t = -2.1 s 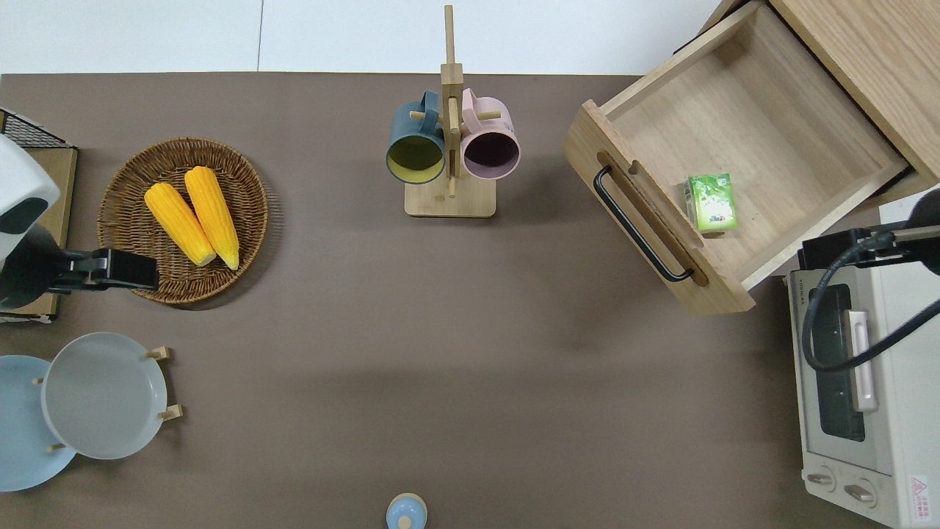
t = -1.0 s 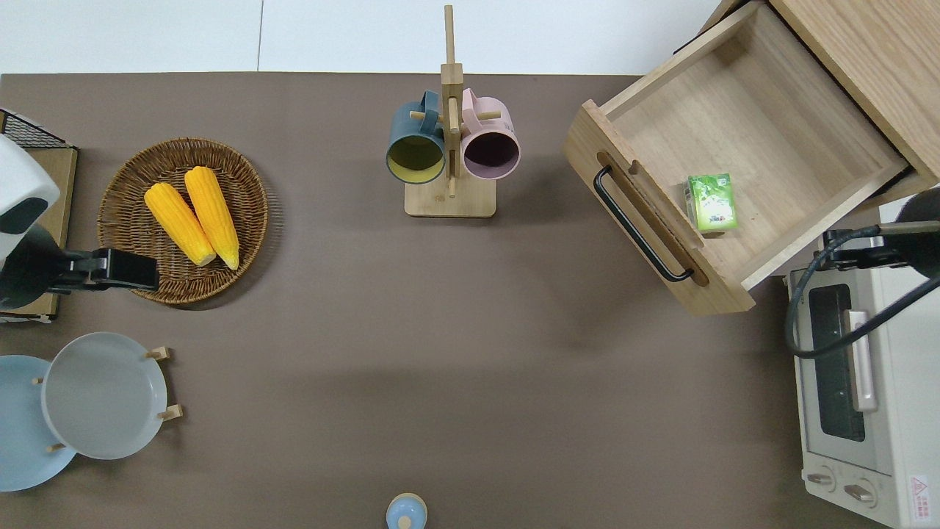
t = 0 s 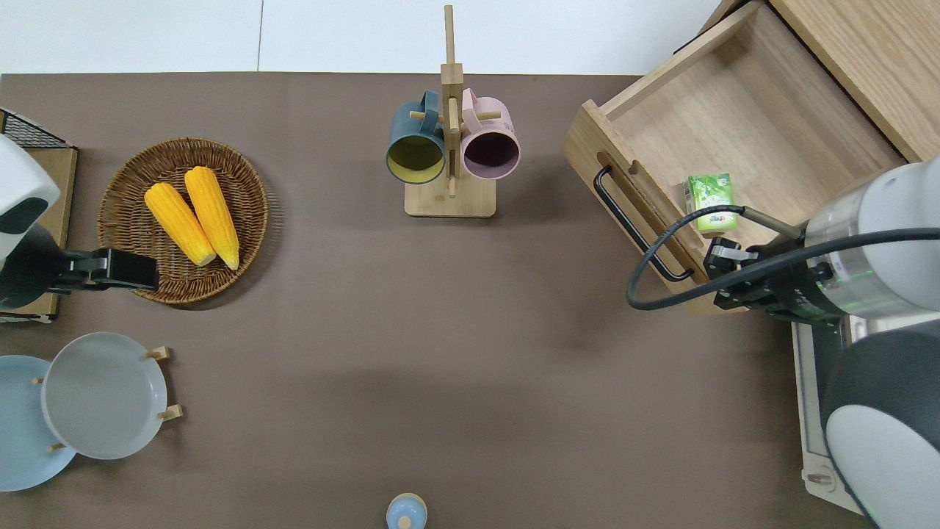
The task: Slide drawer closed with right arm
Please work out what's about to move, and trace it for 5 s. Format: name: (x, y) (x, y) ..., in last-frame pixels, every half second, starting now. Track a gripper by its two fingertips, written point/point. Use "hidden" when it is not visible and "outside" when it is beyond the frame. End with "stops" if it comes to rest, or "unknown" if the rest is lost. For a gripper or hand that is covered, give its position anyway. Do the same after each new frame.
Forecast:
wooden drawer with black handle: (734, 159) (734, 159) (734, 159) (734, 159) (734, 159) (734, 159) (735, 158) (736, 157) (737, 156) (745, 150) (761, 139)
robot's right gripper: (726, 298)/(725, 298) (675, 308)/(674, 308) (626, 314)/(625, 313) (599, 312)/(599, 312) (587, 311)/(587, 310) (576, 298)/(575, 297) (587, 286)/(587, 286) (606, 265)/(605, 264) (604, 254)/(603, 254) (610, 248)/(610, 247) (627, 236)/(626, 236)

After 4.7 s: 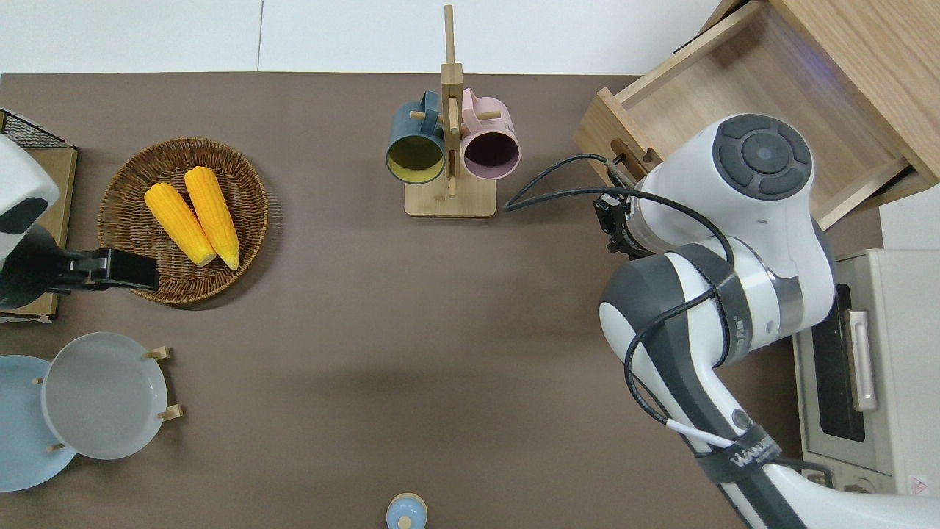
wooden drawer with black handle: (749, 147) (767, 135) (792, 116) (818, 97) (846, 77) (866, 63) (884, 50) stops
robot's right gripper: (616, 245)/(615, 245) (634, 233)/(634, 233) (659, 217)/(658, 217) (686, 202)/(686, 202) (720, 187)/(720, 187) (751, 175)/(751, 175) (765, 166)/(765, 165) (766, 164)/(765, 164) (771, 163)/(760, 152) (770, 177)/(735, 156) (786, 205)/(723, 184)

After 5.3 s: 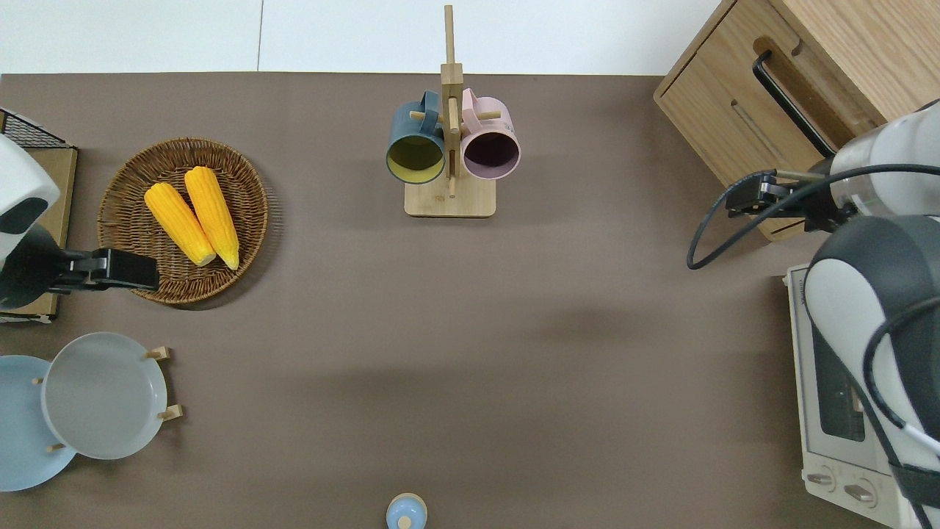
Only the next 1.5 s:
robot's right gripper: (805, 224)/(735, 211) (859, 272)/(780, 273) (891, 280)/(815, 275) (887, 266)/(807, 265)

